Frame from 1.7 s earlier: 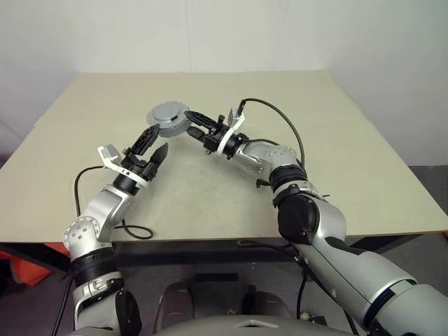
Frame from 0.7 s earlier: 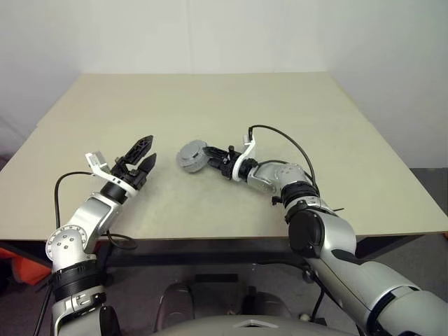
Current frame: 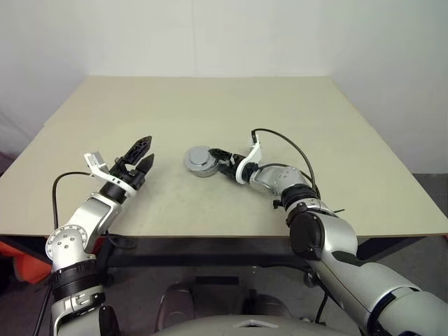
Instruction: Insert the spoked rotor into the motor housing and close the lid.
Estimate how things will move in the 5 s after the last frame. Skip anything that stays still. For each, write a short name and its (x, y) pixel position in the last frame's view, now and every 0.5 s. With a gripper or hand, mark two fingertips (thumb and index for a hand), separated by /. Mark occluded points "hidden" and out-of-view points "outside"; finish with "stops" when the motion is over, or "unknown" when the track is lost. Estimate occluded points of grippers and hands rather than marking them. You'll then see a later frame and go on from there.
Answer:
silver motor housing: (203, 163) (203, 163) (201, 163) (198, 163) stops
left gripper: (151, 136)/(153, 154) (153, 137)/(155, 154) (159, 152)/(171, 156) (161, 162)/(179, 161) (158, 163)/(179, 168) (157, 164)/(178, 170) (158, 164)/(179, 170) (158, 164)/(179, 170) (158, 163)/(179, 170) (155, 151)/(177, 158) (179, 145)/(198, 159)
right gripper: (209, 150)/(216, 166) (213, 138)/(225, 145) (199, 148)/(216, 142) (188, 158)/(205, 146) (183, 160)/(200, 147) (186, 161)/(200, 147) (191, 157)/(201, 148) (189, 157)/(201, 148) (185, 160)/(198, 148) (192, 134)/(210, 123) (215, 111)/(235, 103)

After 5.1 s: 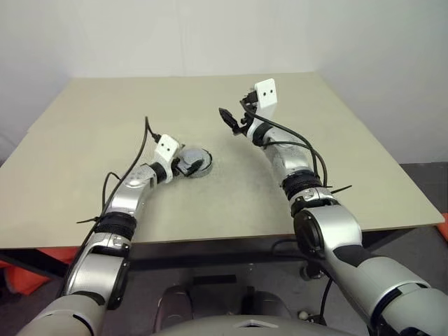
silver motor housing: (196, 164) (197, 164) (200, 164) (211, 165) (225, 170) (218, 168) (211, 165) (209, 165) (215, 171) (220, 178) (219, 178)
gray round motor lid: (195, 159) (196, 158) (200, 158) (210, 160) (224, 165) (216, 164) (208, 162) (205, 162) (213, 167) (220, 174) (219, 173)
left gripper: (185, 145)/(203, 161) (187, 147)/(204, 161) (191, 148)/(207, 161) (202, 149)/(218, 162) (216, 153)/(232, 168) (203, 149)/(220, 164) (190, 146)/(209, 159) (185, 145)/(205, 158) (190, 148)/(210, 161) (182, 145)/(203, 157) (166, 146)/(187, 155)
right gripper: (219, 108)/(240, 101) (219, 109)/(241, 102) (219, 109)/(241, 102) (220, 110)/(242, 102) (221, 112)/(243, 104) (220, 118)/(241, 110) (218, 125)/(239, 117) (217, 128)/(237, 120) (217, 127)/(237, 119) (216, 131)/(234, 122) (210, 153)/(226, 138)

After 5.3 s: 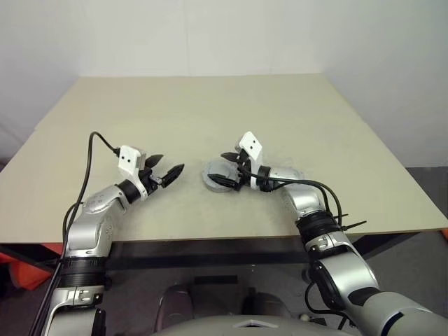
left gripper: (164, 155)/(184, 165) (167, 160)/(187, 171) (165, 162)/(186, 173) (165, 164)/(186, 174) (166, 165)/(186, 176) (166, 166)/(186, 176) (180, 164)/(195, 170) (202, 165)/(208, 166) (204, 169)/(210, 171) stops
right gripper: (208, 176)/(221, 155) (209, 181)/(222, 160) (210, 177)/(220, 161) (211, 178)/(221, 162) (211, 177)/(221, 160) (212, 177)/(221, 160) (210, 176)/(220, 160) (210, 176)/(220, 160) (211, 175)/(223, 158) (218, 155)/(234, 143) (230, 141)/(245, 143)

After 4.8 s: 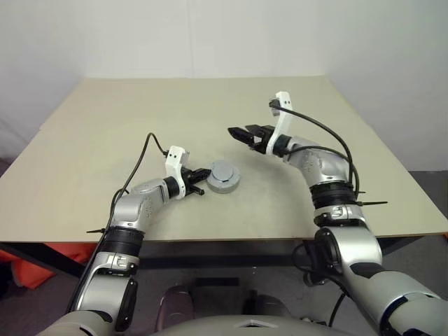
silver motor housing: (223, 178) (224, 179) (222, 178) (221, 176) (214, 165) (203, 148) (193, 143) stops
gray round motor lid: (223, 174) (224, 174) (223, 172) (222, 168) (214, 158) (203, 142) (194, 136) stops
left gripper: (205, 169)/(211, 171) (206, 169)/(213, 171) (204, 169)/(210, 171) (202, 170)/(208, 172) (193, 157)/(197, 164) (180, 136)/(179, 150) (175, 123)/(174, 145) (184, 123)/(181, 144) (187, 124)/(184, 144) (186, 127)/(184, 143) (185, 130)/(184, 143)
right gripper: (228, 129)/(245, 126) (232, 160)/(246, 169) (218, 168)/(232, 182) (211, 167)/(225, 180) (204, 156)/(216, 169) (193, 137)/(203, 153) (183, 132)/(195, 148) (185, 132)/(196, 149) (186, 132)/(197, 148) (187, 125)/(199, 148) (189, 122)/(199, 145)

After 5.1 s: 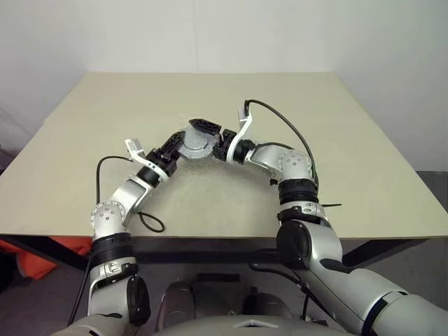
silver motor housing: (196, 143) (187, 146) (175, 149) (171, 146) (169, 142) (169, 142) (169, 142) (169, 142) (169, 142) (169, 142) (192, 141)
gray round motor lid: (196, 139) (189, 143) (180, 148) (181, 145) (188, 140) (188, 140) (188, 140) (188, 140) (188, 140) (188, 140) (212, 136)
left gripper: (185, 131)/(183, 144) (163, 133)/(163, 144) (136, 136)/(137, 145) (132, 137)/(134, 145) (134, 137)/(135, 145) (134, 137)/(136, 145) (137, 136)/(139, 144) (139, 132)/(140, 141) (144, 129)/(145, 138) (137, 133)/(137, 142) (135, 134)/(135, 144)
right gripper: (189, 121)/(199, 144) (191, 121)/(199, 143) (192, 120)/(199, 141) (193, 120)/(201, 141) (193, 120)/(202, 141) (193, 120)/(202, 141) (194, 122)/(203, 143) (198, 120)/(207, 139) (202, 120)/(211, 139) (201, 122)/(211, 140) (204, 125)/(214, 142)
human hand: outside outside outside outside outside outside outside outside outside (330, 102)/(307, 92) (195, 130)/(178, 127)

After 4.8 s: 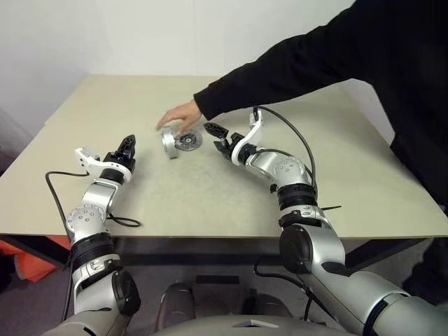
silver motor housing: (169, 142) (227, 139) (234, 151) (241, 164) (251, 162) (254, 161) (255, 161) (255, 162) (255, 162) (255, 162) (251, 162)
gray round motor lid: (188, 140) (246, 129) (262, 139) (277, 150) (278, 150) (266, 149) (258, 153) (255, 156) (255, 156) (255, 156) (251, 156)
left gripper: (134, 134)/(134, 144) (137, 134)/(137, 144) (141, 135)/(141, 144) (146, 135)/(145, 144) (163, 136)/(161, 143) (173, 138)/(171, 145) (180, 140)/(177, 146) (186, 139)/(191, 142) (197, 138)/(206, 142) (201, 143)/(209, 149) (200, 147)/(208, 152)
right gripper: (204, 125)/(214, 142) (204, 126)/(215, 143) (205, 127)/(216, 143) (206, 127)/(218, 143) (210, 126)/(223, 141) (213, 125)/(229, 140) (218, 124)/(235, 140) (231, 127)/(250, 126) (238, 143)/(257, 131) (239, 155)/(257, 142) (240, 157)/(257, 144)
human hand: (179, 132)/(157, 128) (218, 127)/(210, 126) (244, 137)/(235, 134) (270, 147)/(259, 141) (275, 146)/(265, 144) (267, 143)/(260, 139) (269, 140)/(261, 137) (369, 153)/(361, 156) outside (293, 114)/(286, 136) (252, 122)/(250, 145)

